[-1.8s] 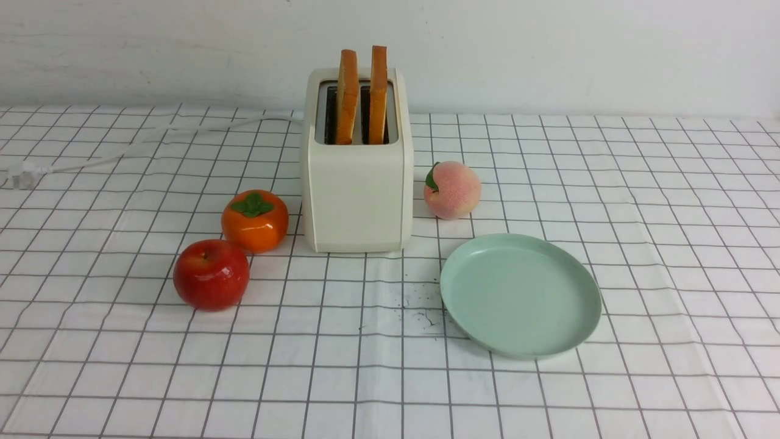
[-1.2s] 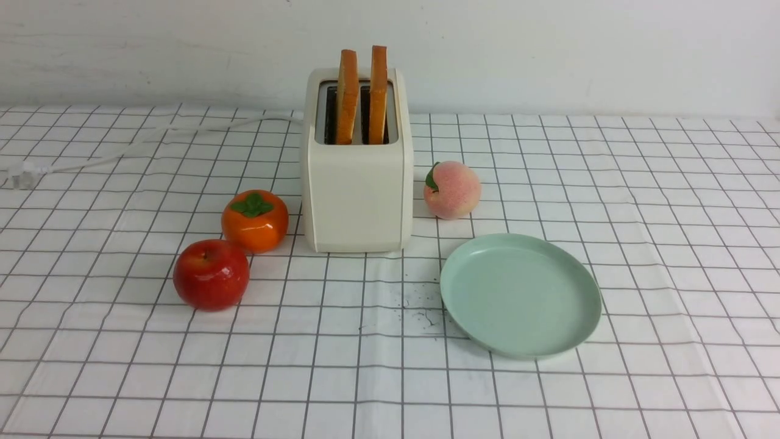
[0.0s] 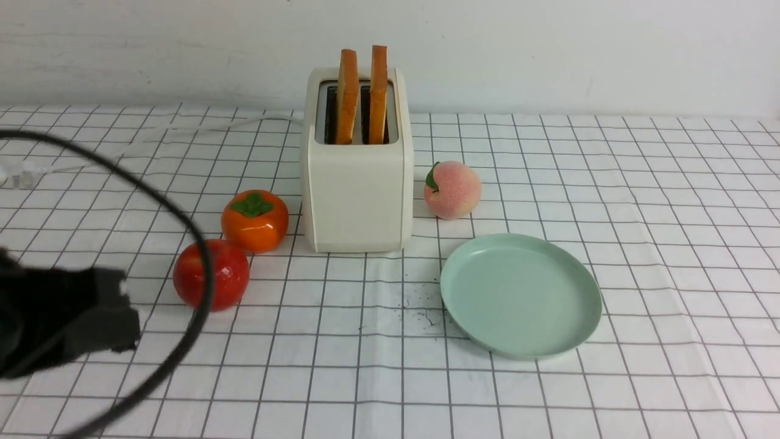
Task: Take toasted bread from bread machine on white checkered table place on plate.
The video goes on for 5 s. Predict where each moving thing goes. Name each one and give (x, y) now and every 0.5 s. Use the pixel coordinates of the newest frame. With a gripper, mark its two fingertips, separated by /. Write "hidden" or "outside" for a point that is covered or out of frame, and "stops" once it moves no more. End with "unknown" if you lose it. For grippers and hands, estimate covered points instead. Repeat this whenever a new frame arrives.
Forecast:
toasted bread slice: (347, 106) (347, 106) (347, 106) (345, 106) (344, 106) (333, 99) (288, 0) (416, 121) (544, 242) (558, 274) (550, 269)
robot's left gripper: (127, 330)/(127, 330) (301, 91)/(301, 91) (333, 56)/(371, 58) (337, 57)/(369, 59) (334, 70)/(360, 72) (336, 49)/(346, 50) outside (527, 146)/(540, 146) (586, 205)/(596, 206) (558, 228)/(567, 229) (556, 216)/(565, 217)

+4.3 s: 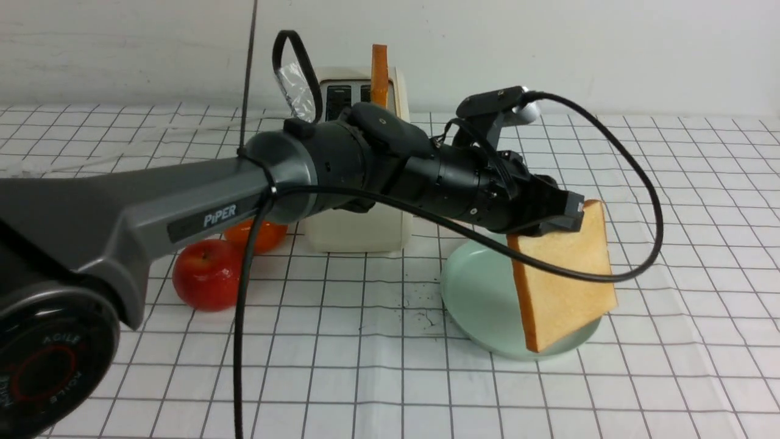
toasted bread slice: (562, 276) (553, 271) (547, 271) (543, 277) (539, 280) (531, 282) (519, 293) stops
robot's left gripper: (570, 218)/(580, 219) (556, 221)/(566, 222) (556, 216)/(565, 217) (549, 228)/(558, 229) (541, 229)/(550, 231) (529, 205)/(564, 213) (566, 146)/(582, 151) (554, 69)/(554, 69) (261, 80)/(261, 80) (109, 351)/(109, 351) (86, 413)/(86, 413)

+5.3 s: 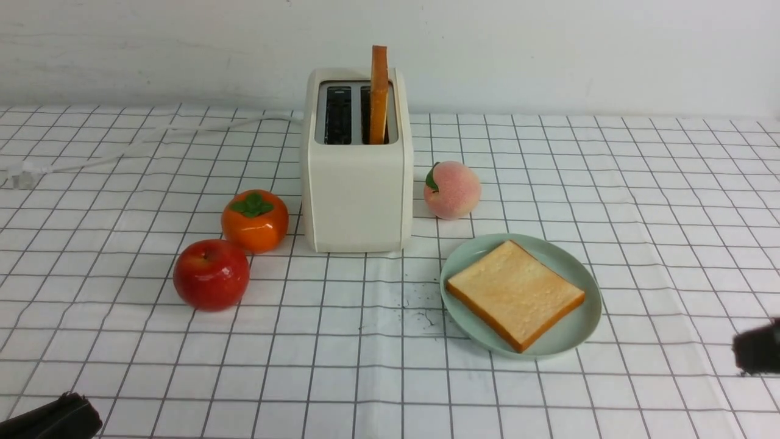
toasted bread slice: (379, 104) (379, 104) (379, 104) (379, 104) (374, 104) (382, 36) (486, 4) (683, 182) (575, 248) (526, 257) (512, 262)
robot's right gripper: (740, 348)/(743, 349) (477, 137)/(481, 136) (376, 71)/(408, 70) (351, 72)/(393, 70) (366, 89)/(378, 87) (375, 25)/(388, 24) outside (769, 104)/outside (588, 227)/(597, 228) (523, 220)/(530, 222) (528, 236)/(535, 238)

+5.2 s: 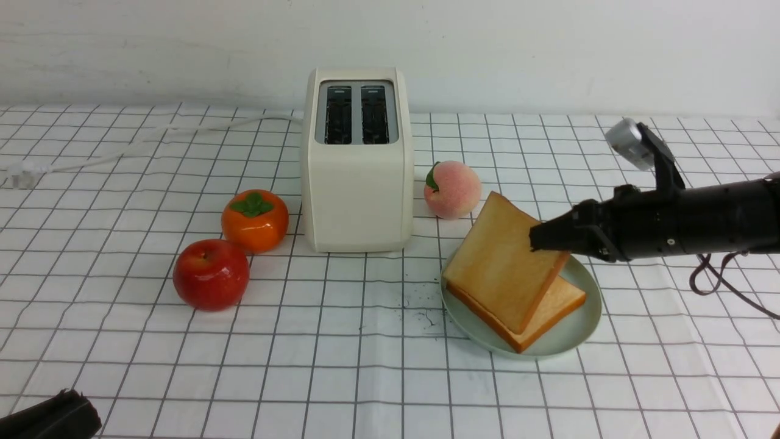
toasted bread slice: (507, 263) (508, 265) (509, 268) (511, 272) (513, 285) stops
robot's right gripper: (531, 237)/(537, 239) (523, 226)/(528, 230) (526, 232)/(532, 236) (527, 245)/(536, 249) (544, 246)/(573, 246) (645, 184)/(650, 183) outside outside outside outside outside

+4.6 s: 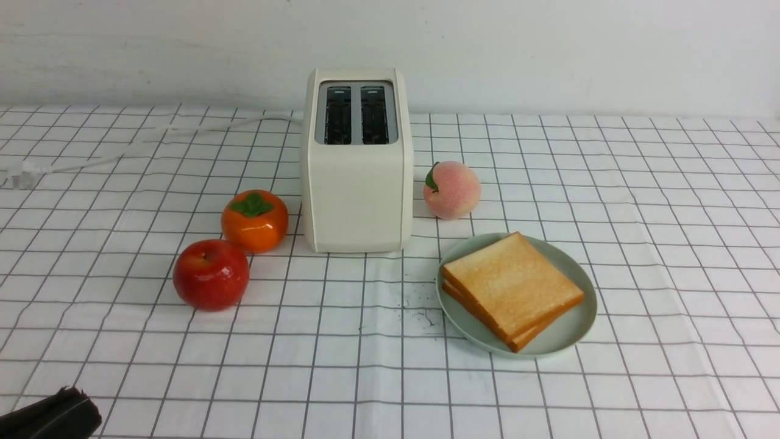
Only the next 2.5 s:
robot's left gripper: (84, 406)/(88, 410) (83, 406)/(89, 411) (90, 412)/(95, 416) outside outside outside

